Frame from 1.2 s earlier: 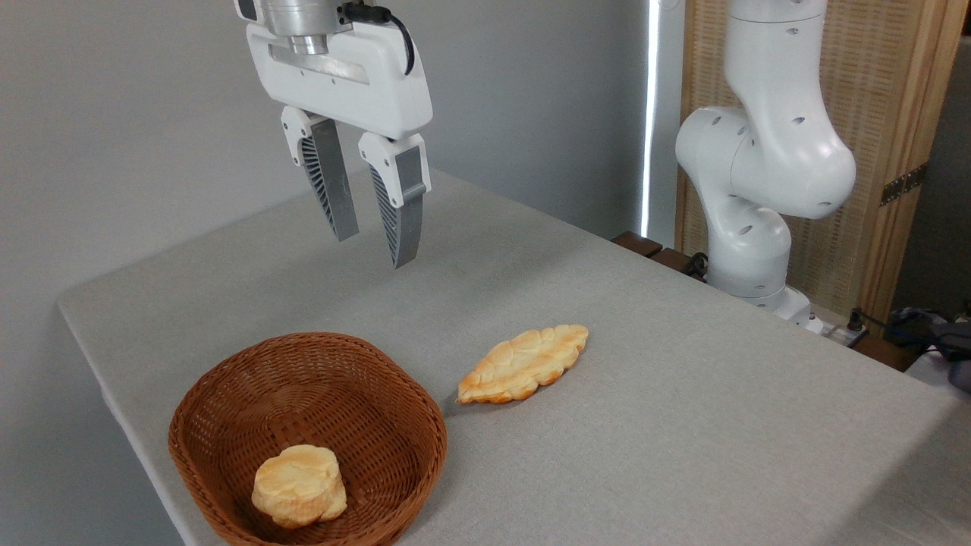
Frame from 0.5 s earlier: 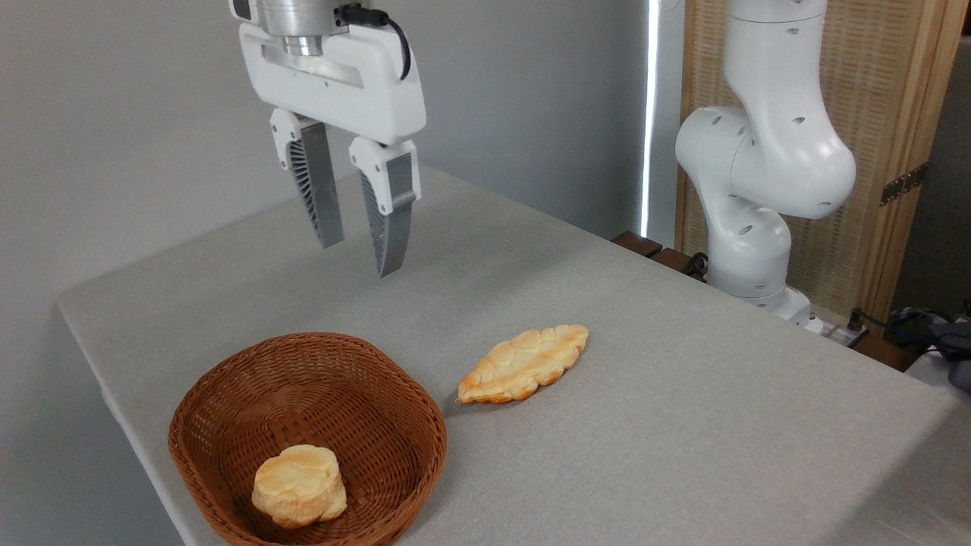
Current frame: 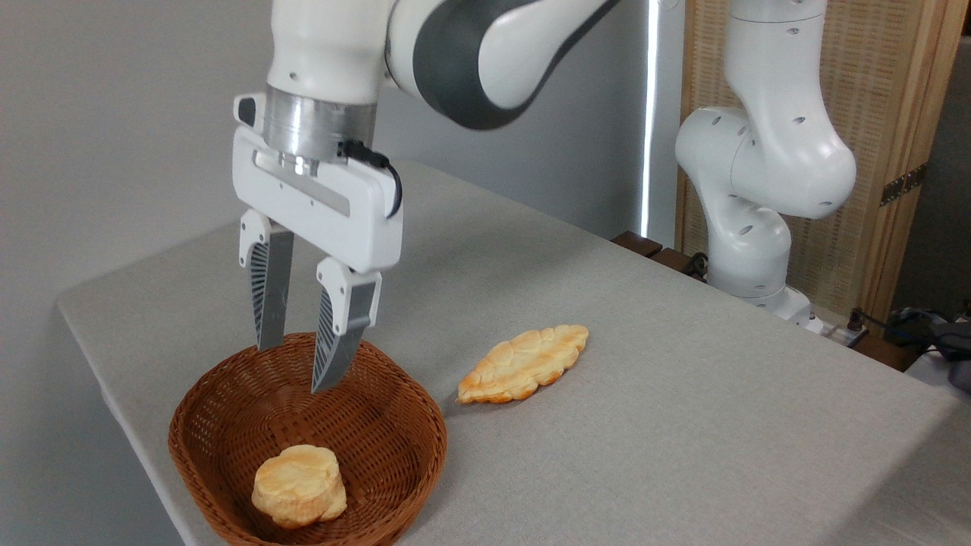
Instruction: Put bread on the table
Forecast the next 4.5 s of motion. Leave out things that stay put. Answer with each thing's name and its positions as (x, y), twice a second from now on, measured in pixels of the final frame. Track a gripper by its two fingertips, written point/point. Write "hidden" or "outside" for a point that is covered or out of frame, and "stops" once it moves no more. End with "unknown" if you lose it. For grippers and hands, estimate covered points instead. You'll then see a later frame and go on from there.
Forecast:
round golden bread roll: (299, 485) (299, 485) (299, 487) (295, 479) (325, 397) (391, 268) (424, 274) (437, 312) (439, 329) (439, 329)
robot gripper: (267, 347)/(316, 393) (282, 437)/(326, 487) (284, 461)/(325, 505) (281, 469)/(310, 507) (317, 390)/(336, 415) (382, 259)/(404, 282) (414, 262)/(434, 283) (385, 246)/(422, 274) (338, 237)/(388, 269) (309, 249)/(364, 279)

